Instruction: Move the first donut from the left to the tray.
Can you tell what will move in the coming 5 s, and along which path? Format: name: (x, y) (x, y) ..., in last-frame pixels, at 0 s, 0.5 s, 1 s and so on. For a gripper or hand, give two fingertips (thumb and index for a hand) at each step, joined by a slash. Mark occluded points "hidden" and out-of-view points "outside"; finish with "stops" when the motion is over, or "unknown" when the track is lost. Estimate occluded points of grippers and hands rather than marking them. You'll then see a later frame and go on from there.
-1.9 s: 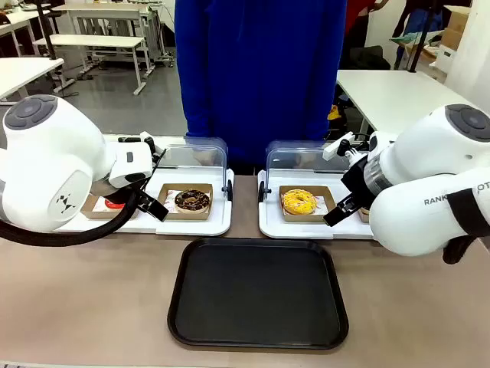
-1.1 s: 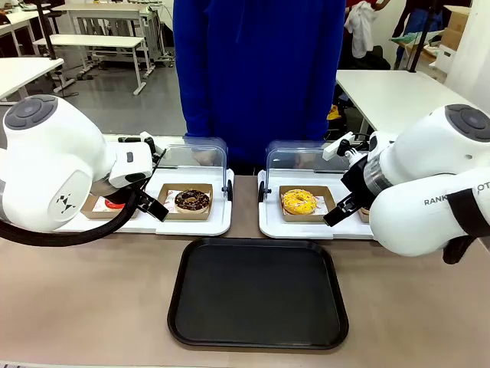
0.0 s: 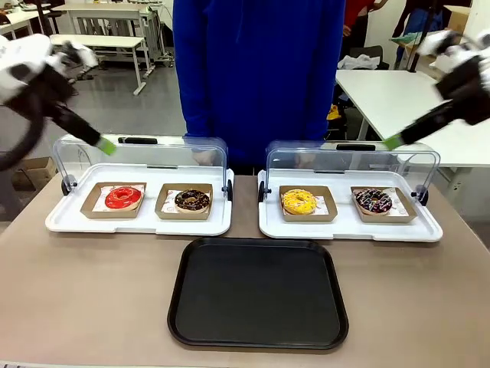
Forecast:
robot's left gripper: (113, 153)/(98, 140) (35, 132)/(36, 117) (9, 126)/(13, 111) (7, 129)/(10, 112) stops
robot's right gripper: (402, 136)/(380, 148) (481, 126)/(476, 140) outside outside outside stops

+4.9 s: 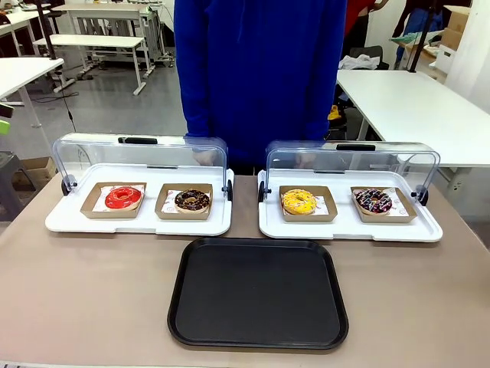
hand on the left: (211, 163)/(206, 168) (212, 163)/(206, 168) (212, 163)/(207, 168) (213, 163)/(208, 168) (214, 163)/(209, 168) (214, 163)/(209, 168) (213, 163)/(208, 168) (179, 143)/(174, 152) (109, 106)/(104, 124) (98, 119)/(93, 139) (98, 118)/(94, 139)
hand on the right: (297, 163)/(302, 169) (297, 163)/(302, 169) (298, 163)/(303, 169) (299, 163)/(304, 169) (299, 163)/(304, 169) (299, 163)/(304, 169) (299, 163)/(304, 169) (298, 163)/(302, 169) (294, 163)/(299, 169) (288, 163)/(293, 169) (282, 163)/(287, 169)

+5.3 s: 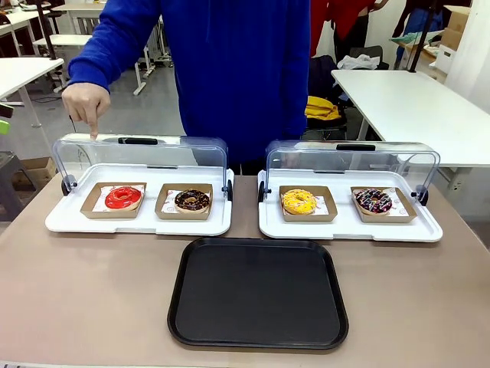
hand on the right: (281, 163)/(286, 169) (289, 163)/(294, 169) stops
robot's left gripper: (6, 130)/(10, 113) (8, 133)/(12, 115) (34, 159)/(43, 131) (54, 200)/(66, 173) (68, 212)/(80, 184) (77, 216)/(88, 189) (85, 217)/(94, 191) (85, 219)/(95, 193) (88, 221)/(97, 200) (91, 218)/(96, 205) (92, 217)/(93, 214)

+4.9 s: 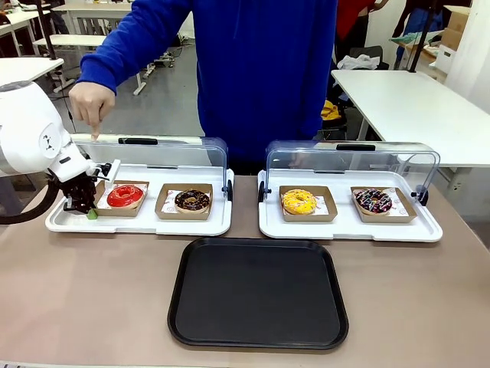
red donut in paper box: (118, 198) (117, 197) (120, 184) (122, 171) (156, 193) (184, 208) (191, 214) (229, 238) (253, 271) (253, 283) (256, 288)
hand on the left: (101, 120)/(95, 140) (103, 119)/(93, 137) (157, 140)/(149, 151) (210, 160)/(204, 165) stops
robot's left gripper: (91, 217)/(94, 212) (92, 216)/(93, 215) (93, 215)/(93, 214) (101, 191)/(101, 190) (126, 206)/(126, 206) (164, 233)/(164, 232) (164, 234)/(164, 233) (201, 260)/(201, 260) (227, 300)/(227, 299) (229, 313)/(229, 312) (229, 324)/(231, 314)

